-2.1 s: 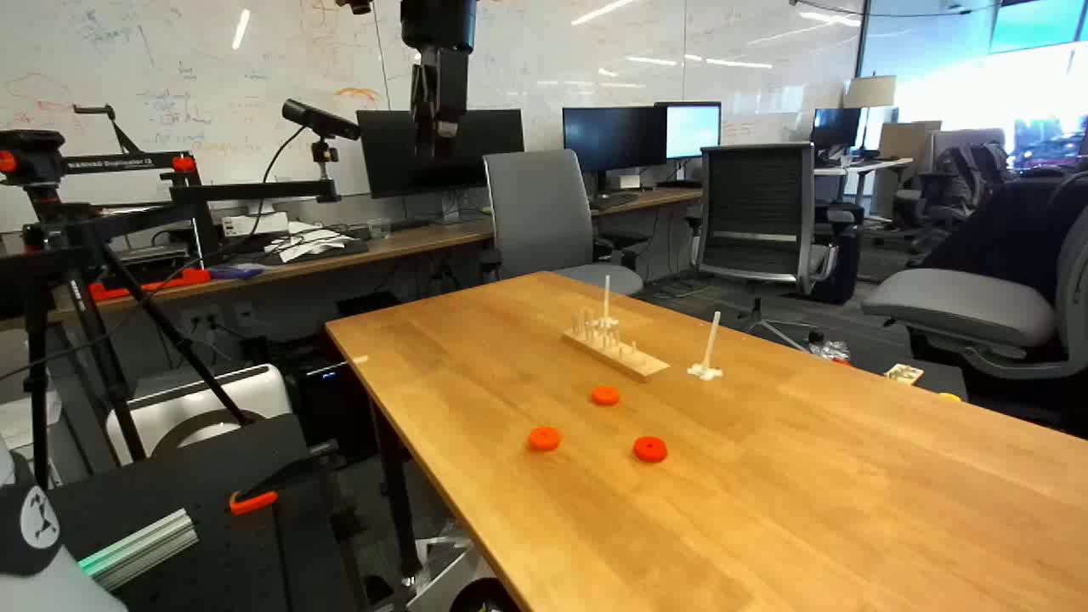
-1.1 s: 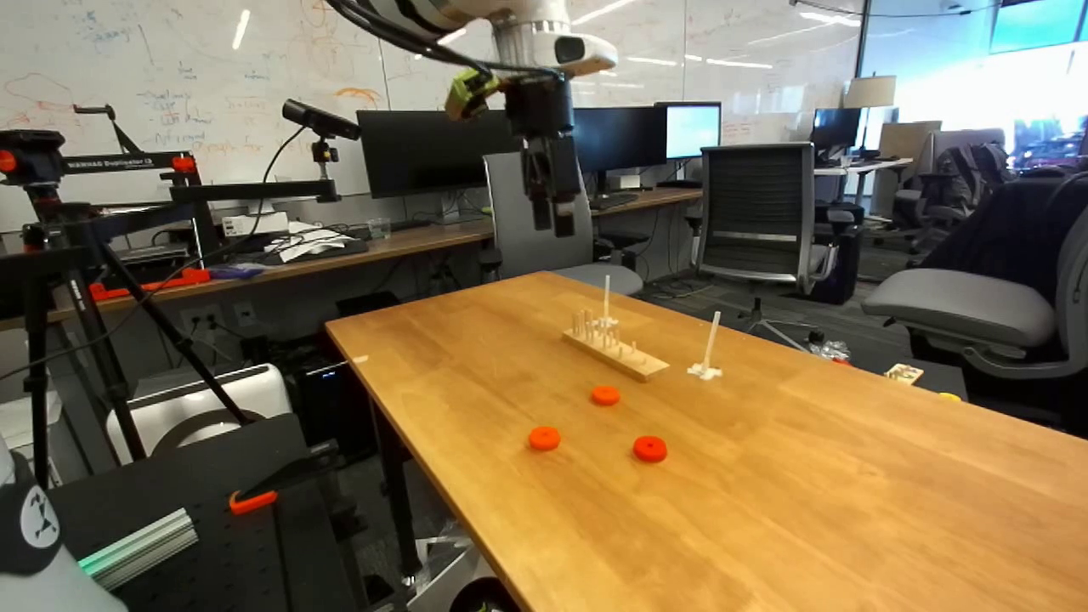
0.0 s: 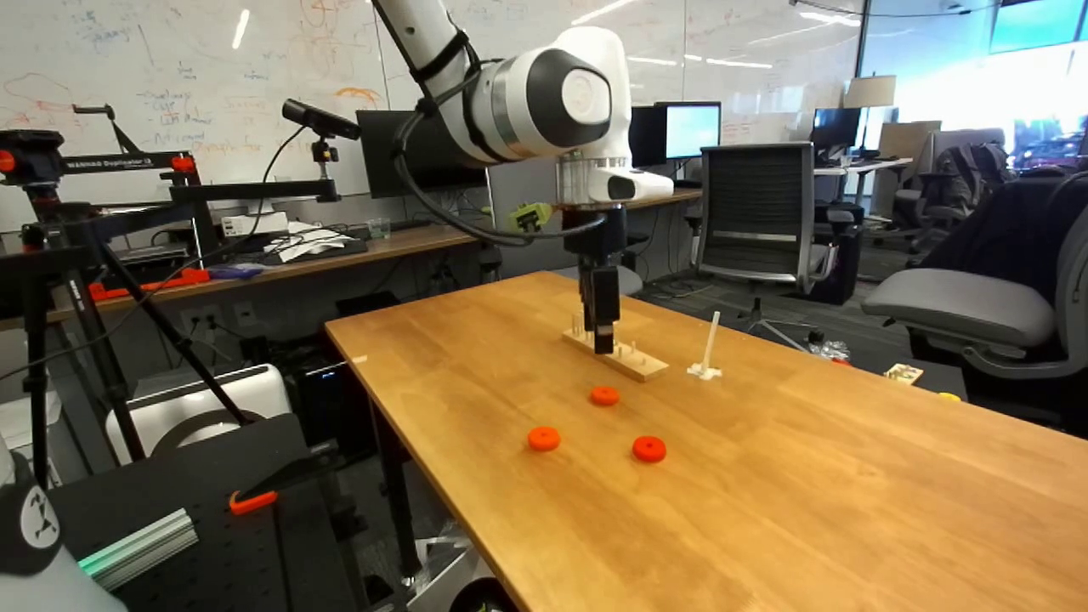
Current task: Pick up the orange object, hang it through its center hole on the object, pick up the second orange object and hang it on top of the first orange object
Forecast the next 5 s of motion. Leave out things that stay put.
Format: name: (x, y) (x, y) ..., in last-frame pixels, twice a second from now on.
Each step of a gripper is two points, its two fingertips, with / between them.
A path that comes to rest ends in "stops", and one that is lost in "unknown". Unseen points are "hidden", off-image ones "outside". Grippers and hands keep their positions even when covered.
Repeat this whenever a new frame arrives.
orange ring: (605, 396) (605, 396) (605, 396) (605, 396) (606, 394) (607, 393) (600, 374) (590, 347) (585, 325) (588, 324) (595, 327)
gripper: (604, 353)/(593, 332) (596, 400)/(592, 372) (614, 409)/(610, 382) (610, 407)/(609, 379) (602, 407)/(607, 379) (605, 403)/(608, 389) (604, 382)/(606, 369) (589, 354)/(586, 346) (596, 332)/(585, 327) stops

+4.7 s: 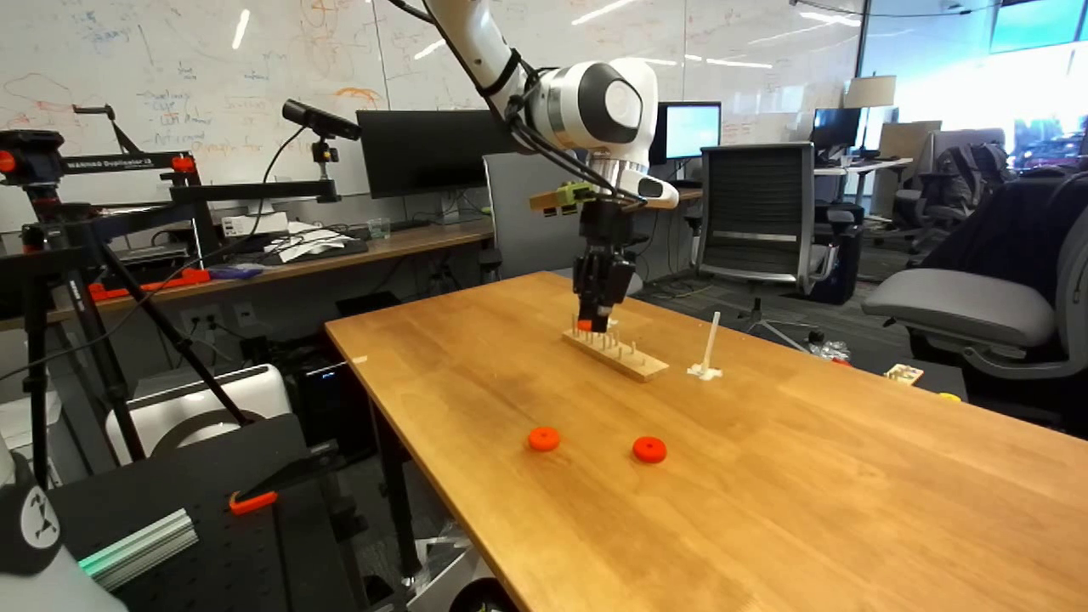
orange ring: (588, 325) (598, 328) (612, 333) (619, 343) (620, 338) (620, 338) (622, 340) (621, 344) (620, 349) stops
gripper: (599, 333)/(587, 328) (608, 336)/(596, 330) (621, 341)/(609, 335) (628, 351)/(616, 345) (630, 345)/(618, 339) (628, 344)/(616, 338) (633, 349)/(621, 342) (629, 352)/(617, 344) (628, 357)/(617, 349) (636, 347)/(614, 332) (605, 299)/(579, 288)

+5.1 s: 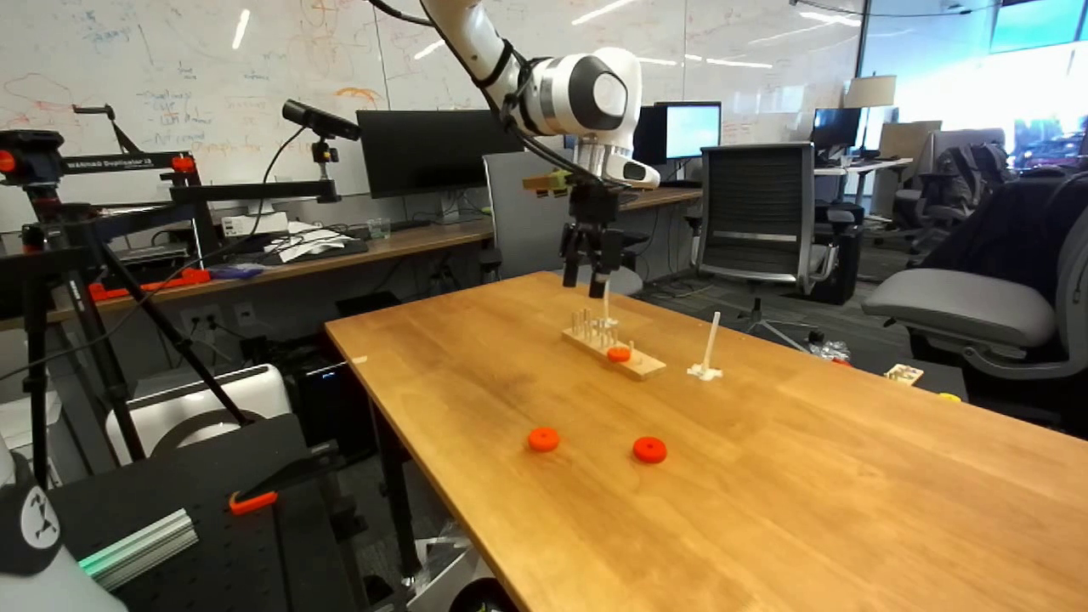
gripper: (597, 298)/(571, 288) (544, 352)/(518, 343) (512, 423)/(488, 408) (520, 425)/(499, 406) (541, 436)/(534, 403) (548, 441)/(552, 402) (531, 437)/(541, 398) (551, 459)/(565, 414) (555, 464)/(570, 418) (532, 458)/(552, 413) (534, 462)/(558, 416)

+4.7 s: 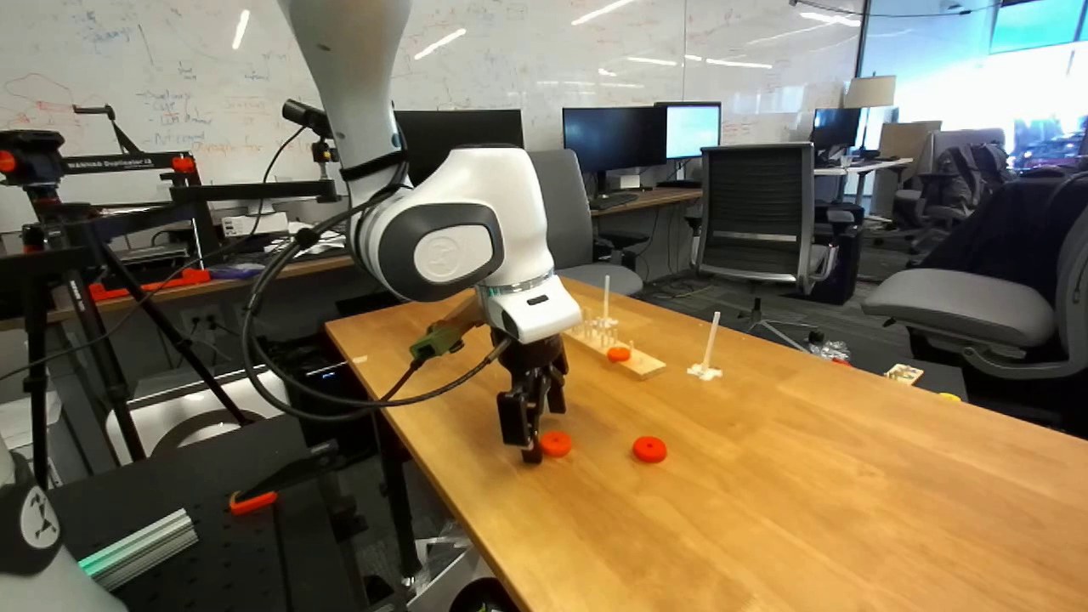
orange ring: (554, 444) (557, 442) (559, 440) (559, 440) (559, 440) (559, 442) (546, 432) (525, 418) (514, 410) (510, 411) (544, 394)
gripper: (532, 459)/(554, 413) (535, 466)/(557, 424) (544, 459)/(558, 432) (537, 470)/(562, 423) (537, 475)/(564, 429) (548, 466)/(565, 434) (553, 454)/(564, 433) (525, 432)/(528, 414) (516, 421)/(514, 403) (513, 424)/(511, 406) (546, 406)/(539, 392)

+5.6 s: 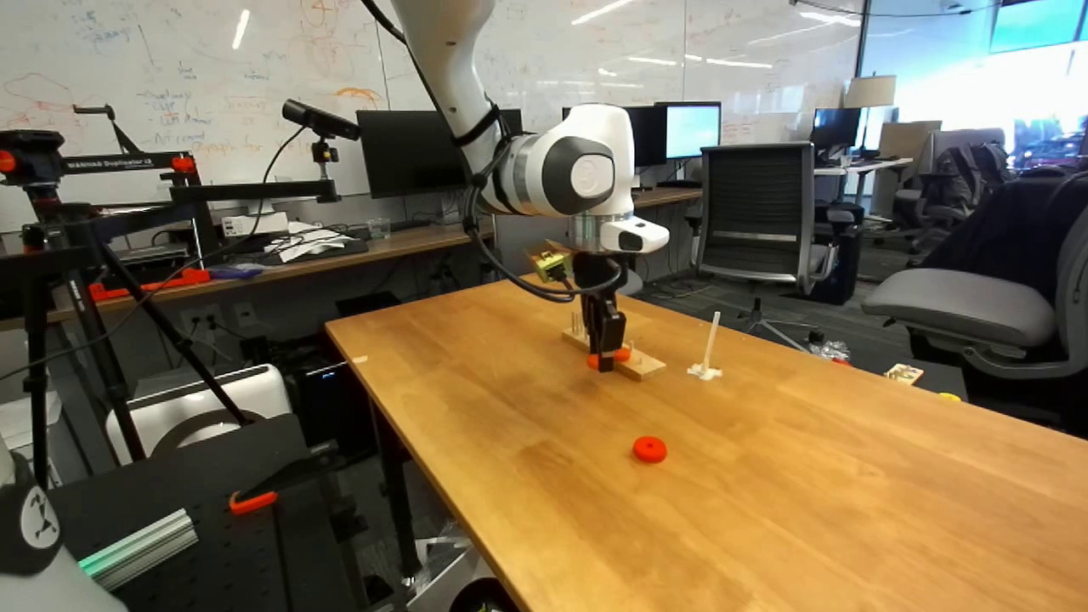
orange ring: (600, 360) (612, 352) (623, 345) (627, 344) (631, 343) (626, 340) (596, 320) (592, 318) (600, 323) (604, 328) (604, 332)
gripper: (605, 371)/(597, 359) (623, 355)/(615, 344) (629, 353)/(621, 343) (632, 352)/(624, 342) (637, 352)/(629, 342) (637, 352)/(629, 341) (601, 327)/(594, 318) (598, 325)/(592, 316) (606, 330)/(600, 321) (609, 337)/(604, 328) (608, 339)/(604, 330)

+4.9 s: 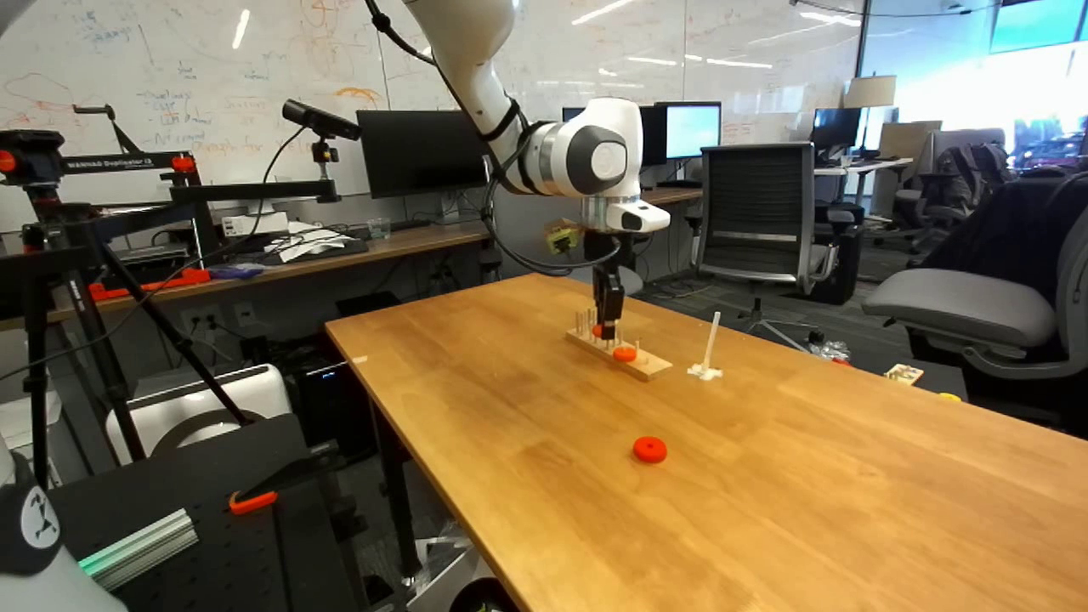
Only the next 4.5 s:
orange ring: (604, 332) (604, 327) (588, 315) (545, 303) (500, 316) (482, 329) (522, 315) (578, 285) (610, 281) (636, 283)
gripper: (608, 339)/(604, 329) (608, 340)/(604, 331) (604, 309)/(599, 300) (556, 298)/(551, 291) (495, 328)/(489, 321) (488, 335)/(482, 327) (526, 323)/(522, 314) (584, 295)/(582, 284) (623, 267)/(621, 257) (647, 286)/(644, 275)

